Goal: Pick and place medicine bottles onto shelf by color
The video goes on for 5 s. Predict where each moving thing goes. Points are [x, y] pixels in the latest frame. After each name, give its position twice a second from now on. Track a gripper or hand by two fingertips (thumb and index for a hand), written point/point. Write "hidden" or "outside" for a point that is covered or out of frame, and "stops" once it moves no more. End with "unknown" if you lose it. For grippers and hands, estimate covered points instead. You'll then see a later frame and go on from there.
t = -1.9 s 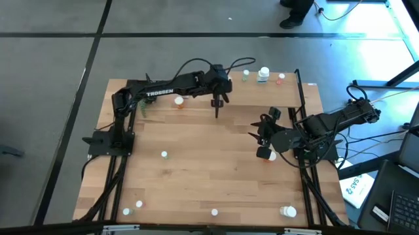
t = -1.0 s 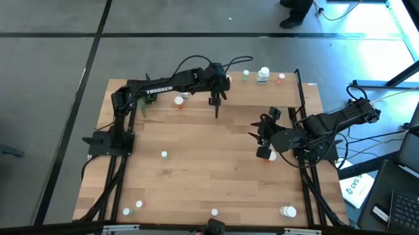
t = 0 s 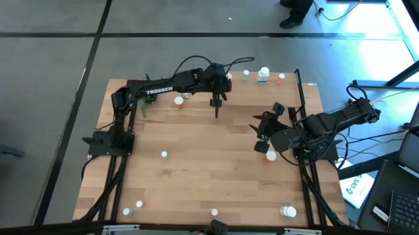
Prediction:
hand on the left: outside [201, 234]/[206, 230] [202, 234]/[204, 227] [200, 232]/[203, 223] [198, 232]/[202, 221] [199, 234]/[202, 228] outside outside outside outside outside
robot's left gripper: [227, 87]/[227, 87] [227, 85]/[227, 85] [227, 87]/[227, 87] [225, 83]/[225, 83] [225, 79]/[225, 79] [225, 82]/[225, 82] [217, 106]/[217, 106] [203, 135]/[203, 135] [184, 155]/[184, 155] [178, 162]/[178, 162] [178, 162]/[178, 162]
robot's right gripper: [249, 125]/[253, 118] [250, 121]/[254, 113] [250, 121]/[254, 114] [250, 121]/[254, 114] [250, 121]/[254, 114] [250, 121]/[254, 114] [252, 131]/[254, 122] [267, 151]/[266, 142] [268, 162]/[266, 153] [267, 173]/[265, 164] [267, 172]/[265, 164]

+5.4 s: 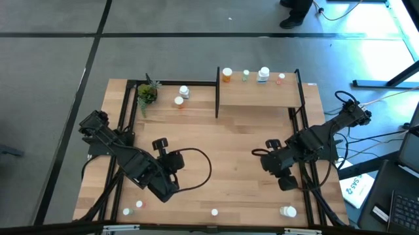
robot's left gripper: [178, 161]/[178, 161] [179, 161]/[179, 161] [183, 166]/[183, 166] [188, 191]/[188, 191] [194, 187]/[194, 187] [189, 177]/[189, 177] [190, 173]/[190, 173] [190, 173]/[190, 173] [190, 172]/[190, 172] [193, 165]/[193, 165] [193, 165]/[193, 165]
robot's right gripper: [271, 175]/[269, 169] [278, 176]/[274, 163] [278, 172]/[273, 159] [278, 172]/[273, 159] [276, 171]/[272, 158] [275, 171]/[271, 158] [273, 168]/[269, 155] [272, 165]/[271, 152] stops

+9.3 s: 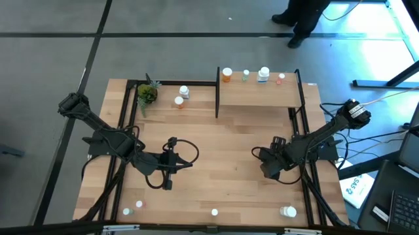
orange bottle with white cap: hidden hidden hidden hidden hidden [241, 123] [234, 98] [230, 88] stops
robot's left gripper: [193, 166]/[193, 166] [193, 166]/[193, 166] [193, 166]/[193, 166] [193, 166]/[193, 166] [193, 166]/[193, 166] [195, 144]/[195, 144] [196, 133]/[196, 133] stops
robot's right gripper: [267, 163]/[270, 152] [267, 162]/[269, 154] [263, 165]/[266, 156] [254, 162]/[256, 153] [248, 145]/[251, 135] [240, 125]/[243, 115] [233, 106]/[235, 97] [231, 94]/[232, 85] [226, 91]/[227, 82] stops

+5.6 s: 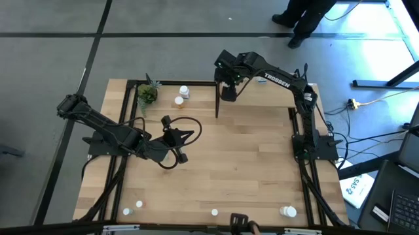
robot's left gripper: [194, 132]/[194, 132] [194, 132]/[194, 132] [194, 131]/[194, 131] [189, 126]/[189, 126] [174, 114]/[174, 114] [170, 106]/[170, 106] [171, 105]/[171, 105] [174, 109]/[174, 109] [176, 109]/[176, 109] stops
robot's right gripper: [225, 91]/[227, 80] [224, 87]/[226, 76] [227, 95]/[228, 84] [233, 115]/[233, 102] [237, 128]/[236, 115] [236, 121]/[240, 107] [239, 115]/[243, 102] [239, 114]/[243, 102] [235, 113]/[240, 102] [228, 113]/[234, 101] [226, 113]/[232, 101]

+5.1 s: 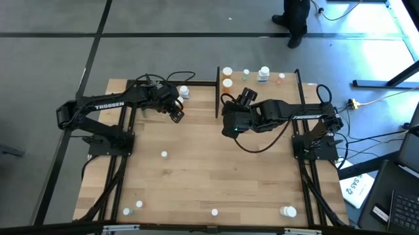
orange bottle with white cap: [179, 102] [179, 102] [179, 102] [179, 102] [179, 102] hidden hidden hidden hidden hidden [213, 142]
robot's left gripper: [174, 106]/[179, 111] [175, 103]/[184, 111] [175, 99]/[185, 106] [175, 99]/[185, 106] [174, 98]/[184, 104] [176, 99]/[183, 103] [177, 103]/[183, 107] [178, 109]/[183, 114] [182, 125]/[186, 132] [192, 133]/[195, 141] [217, 141]/[217, 150]
robot's right gripper: [226, 113]/[232, 101] [226, 113]/[232, 101] [226, 113]/[232, 101] [225, 113]/[231, 101] [224, 117]/[229, 105] [223, 127]/[227, 115] [223, 128]/[227, 116] [223, 128]/[227, 116] [221, 129]/[224, 116] [228, 141]/[230, 127] [238, 147]/[238, 132]

